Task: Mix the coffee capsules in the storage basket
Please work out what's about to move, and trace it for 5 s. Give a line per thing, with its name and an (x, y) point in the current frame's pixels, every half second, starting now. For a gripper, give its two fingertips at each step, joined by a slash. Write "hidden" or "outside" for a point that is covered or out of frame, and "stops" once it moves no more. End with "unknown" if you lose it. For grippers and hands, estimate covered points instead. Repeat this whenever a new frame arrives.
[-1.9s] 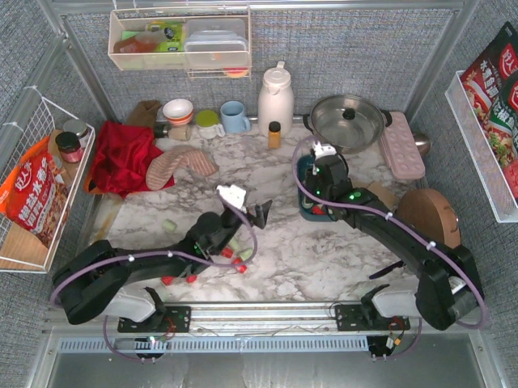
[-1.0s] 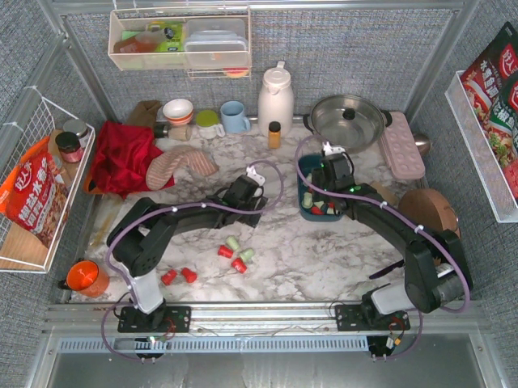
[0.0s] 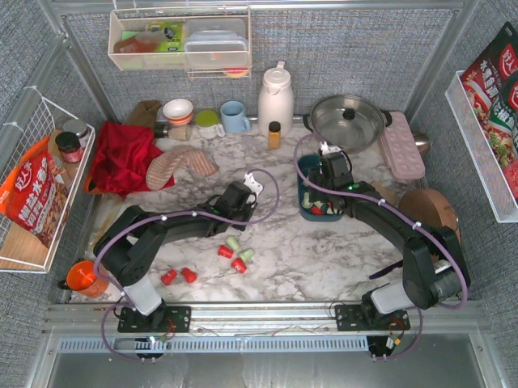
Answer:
red coffee capsule: hidden (264, 206) (267, 209) (271, 210) hidden (308, 207) stops
red coffee capsule: (225, 251) (225, 251) (225, 251) (225, 251) (225, 251) hidden hidden hidden hidden (243, 211) (262, 203)
robot's left gripper: (240, 216)/(248, 220) (254, 212)/(260, 217) (270, 206)/(275, 213) (269, 205)/(277, 214) (243, 205)/(265, 218) (211, 238)/(237, 239) (210, 250)/(233, 251) (215, 253)/(234, 255) (221, 239)/(235, 242) (236, 210)/(248, 217) (258, 203)/(268, 213)
robot's right gripper: (312, 192)/(329, 191) (282, 195)/(298, 194) (266, 205)/(280, 202) (269, 205)/(277, 203) (305, 189)/(315, 187) (313, 189)/(330, 187) (312, 191)/(331, 189) (310, 192)/(329, 190) (306, 193)/(324, 190) (271, 202)/(285, 197) (255, 209)/(266, 204)

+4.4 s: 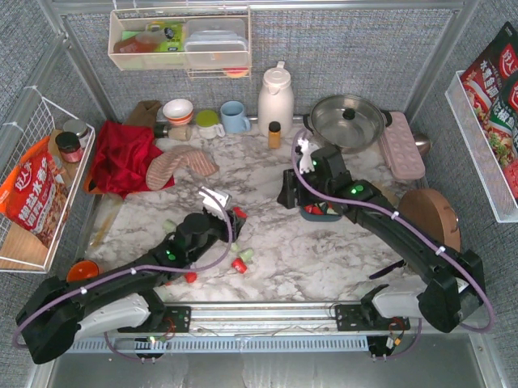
red coffee capsule: (240, 213) (259, 204) (278, 196) (294, 190) (302, 193) (309, 197) (314, 199) (314, 199) hidden hidden (314, 199)
pale green coffee capsule: (234, 247) (233, 245) (232, 244) (231, 243) hidden hidden hidden hidden (258, 207) (258, 207) hidden
robot's left gripper: (233, 212)/(245, 218) (257, 203)/(267, 213) (253, 197)/(271, 214) (229, 203)/(254, 214) (212, 235)/(238, 237) (220, 239)/(241, 247) (228, 240)/(243, 247) (235, 223)/(247, 232) (257, 204)/(268, 215) (252, 199)/(272, 218) (236, 213)/(259, 227)
robot's right gripper: (277, 199)/(293, 194) (255, 209)/(266, 204) (259, 209)/(264, 206) (305, 186)/(313, 184) (313, 191)/(329, 189) (307, 194)/(324, 192) (304, 196)/(321, 193) (287, 197)/(301, 195) (258, 209)/(267, 205) (259, 211)/(263, 210) (307, 186)/(314, 185)

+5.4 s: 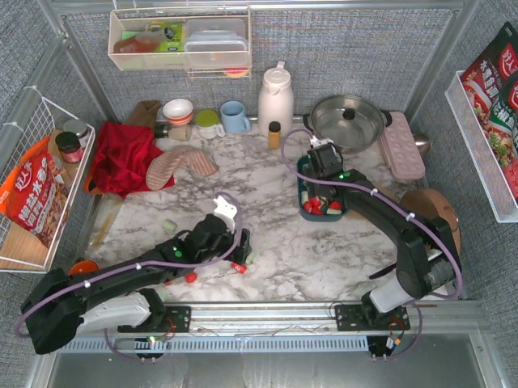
red coffee capsule: (239, 265) hidden hidden hidden (242, 233) (256, 217) (262, 214) (284, 202) hidden hidden hidden
robot's left gripper: (228, 238)/(251, 248) (230, 253)/(253, 265) (231, 260)/(248, 271) (233, 255)/(245, 262) (235, 227)/(248, 235) (255, 212)/(267, 224) (254, 209)/(272, 226) (240, 204)/(266, 222) (224, 214)/(252, 223) (219, 229)/(247, 233) (233, 241)/(256, 247)
robot's right gripper: (315, 188)/(336, 184) (320, 186)/(348, 183) (322, 187)/(350, 187) (318, 186)/(341, 186) (286, 195)/(299, 190) (258, 220)/(264, 213) (258, 220)/(261, 218) (278, 206)/(282, 204) (318, 197)/(324, 196) (325, 174)/(333, 175) (315, 176)/(342, 178)

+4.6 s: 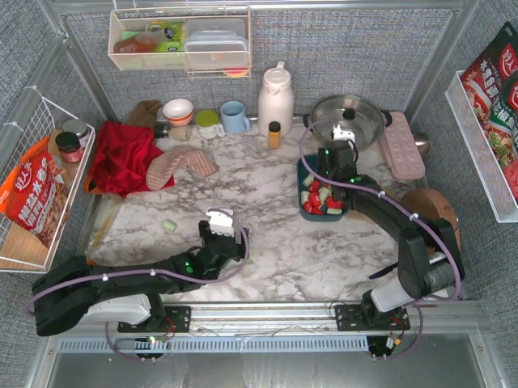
pale green coffee capsule: (247, 255) hidden hidden hidden hidden hidden hidden (254, 215) (267, 212) (270, 214) (269, 216)
robot's left gripper: (220, 231)/(248, 235) (235, 244)/(257, 251) (235, 252)/(255, 258) (237, 254)/(255, 259) (238, 254)/(253, 259) (241, 255)/(252, 258) (242, 239)/(253, 243) (248, 209)/(260, 215) (264, 207)/(275, 215) (268, 208)/(278, 217) (268, 209)/(278, 217)
robot's right gripper: (320, 168)/(336, 169) (318, 181)/(345, 183) (322, 185)/(350, 186) (324, 186)/(351, 187) (337, 183)/(364, 191) (336, 184)/(363, 192) (325, 184)/(349, 189) (292, 197)/(311, 192) (275, 210)/(290, 200) (267, 215)/(279, 206) (266, 213)/(270, 209)

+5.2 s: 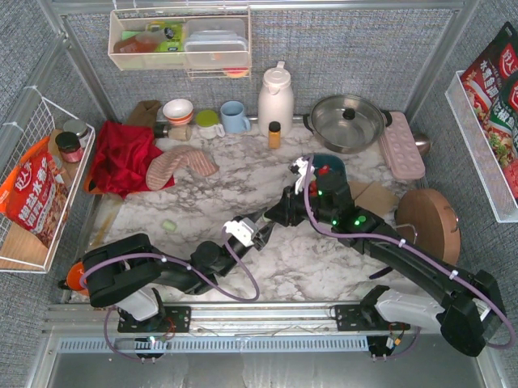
robot's left gripper: (268, 209)/(278, 218) (257, 204)/(281, 225) (230, 204)/(258, 214) (212, 213)/(241, 216) (207, 221)/(234, 217) (190, 250)/(213, 234) (174, 274)/(194, 252) (180, 275)/(195, 259) (185, 277)/(198, 263) (189, 276)/(199, 266) (196, 264)/(205, 256)
robot's right gripper: (266, 213)/(269, 210) (272, 209)/(278, 206) (314, 189)/(322, 188) (311, 168)/(330, 168) (313, 183)/(337, 182) (311, 194)/(335, 194) (310, 195)/(333, 195) (309, 196)/(332, 196) stops

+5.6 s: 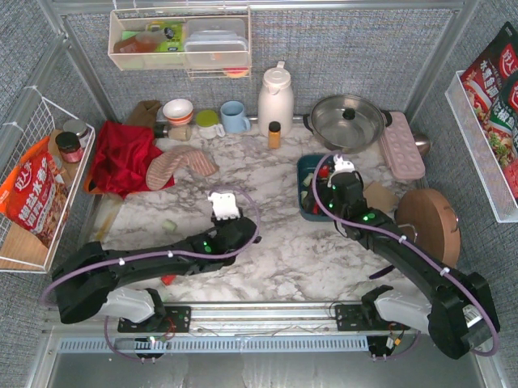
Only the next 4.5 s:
red coffee capsule: hidden (272, 229) (271, 229) (266, 227) (269, 228) (270, 229) (271, 228) hidden hidden (315, 184)
robot's left gripper: (232, 221)/(244, 220) (263, 207)/(275, 214) (257, 192)/(280, 195) (225, 206)/(248, 206) (194, 202)/(220, 206) (171, 210)/(199, 215) (152, 213)/(182, 213) (149, 214)/(179, 212) stops
robot's right gripper: (304, 199)/(326, 199) (291, 199)/(308, 197) (300, 198)/(319, 198) (287, 204)/(302, 202) (266, 216)/(279, 213) (264, 224)/(276, 220) (266, 226)/(273, 224) (276, 205)/(283, 203) (317, 180)/(325, 179) (320, 172)/(327, 173)

